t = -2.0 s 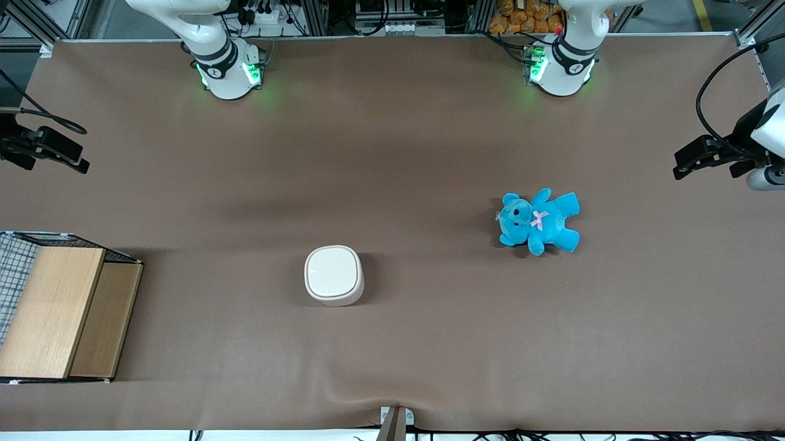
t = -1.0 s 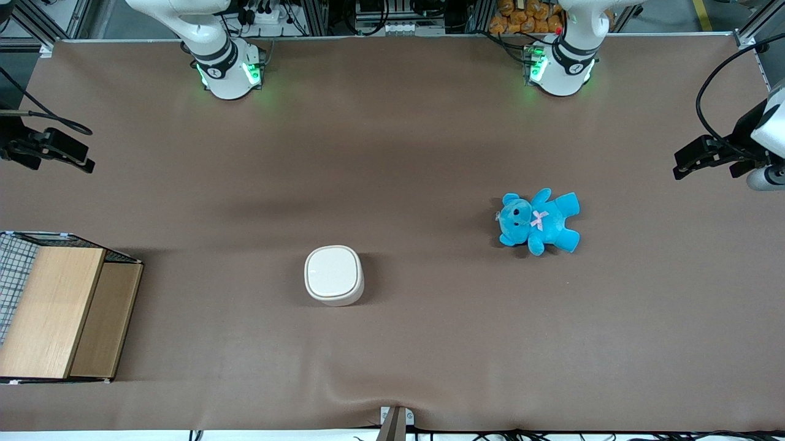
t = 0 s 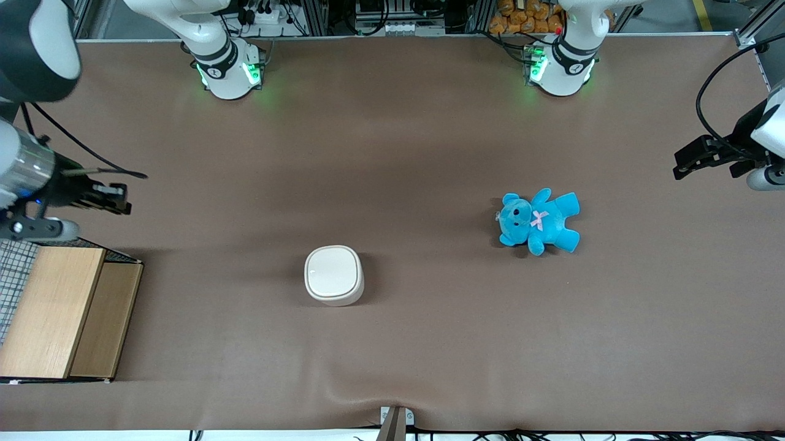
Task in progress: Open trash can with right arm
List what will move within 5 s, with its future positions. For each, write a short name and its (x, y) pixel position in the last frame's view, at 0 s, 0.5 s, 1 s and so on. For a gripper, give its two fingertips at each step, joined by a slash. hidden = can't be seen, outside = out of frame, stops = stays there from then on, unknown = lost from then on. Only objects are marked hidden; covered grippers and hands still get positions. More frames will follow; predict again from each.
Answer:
gripper: (121, 209)/(130, 209) (185, 234)/(185, 234) (241, 262)/(241, 262) (286, 278)/(286, 278) (311, 279)/(311, 279) (309, 281)/(309, 281) (310, 279)/(310, 279) (314, 276)/(315, 276) (315, 277)/(316, 277) (316, 276)/(316, 276) (322, 272)/(323, 272)

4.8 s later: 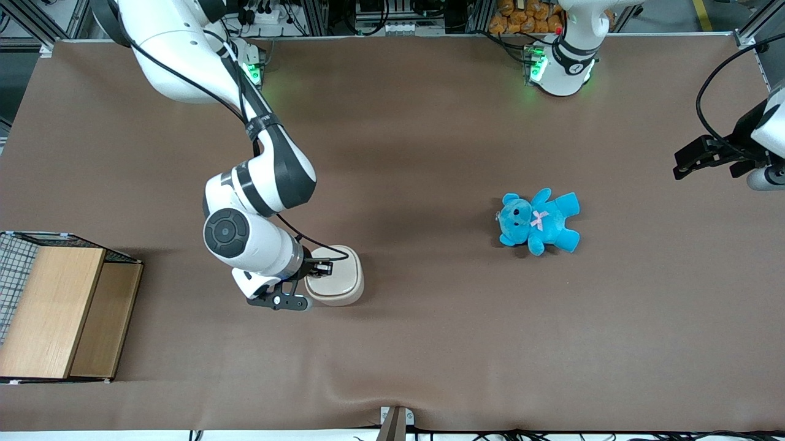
gripper: (319, 273)/(319, 273) (333, 269)/(334, 269) (350, 261)/(350, 261) (362, 251)/(362, 251) (336, 234)/(364, 239) (277, 224)/(314, 236) (233, 216)/(270, 230) (186, 203)/(228, 213) (136, 193)/(181, 199) (97, 178)/(144, 182) (81, 159)/(129, 163)

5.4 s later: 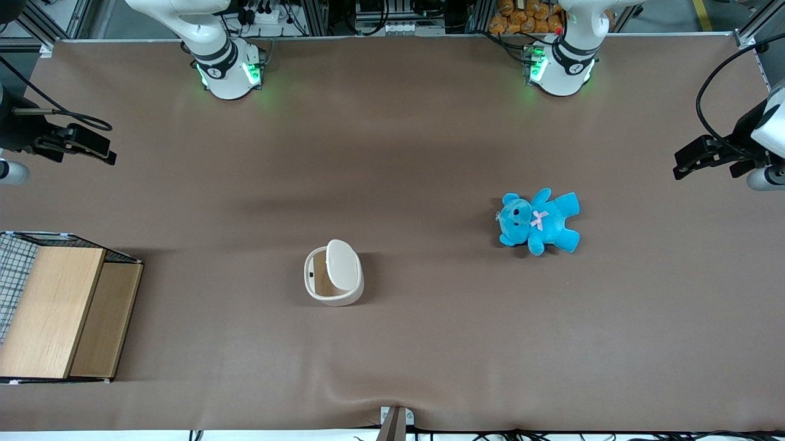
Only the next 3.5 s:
gripper: (66, 158)/(114, 160) (62, 153)/(111, 155) (58, 151)/(107, 154) (53, 151)/(103, 154) (48, 156)/(99, 158) (37, 156)/(88, 159) stops

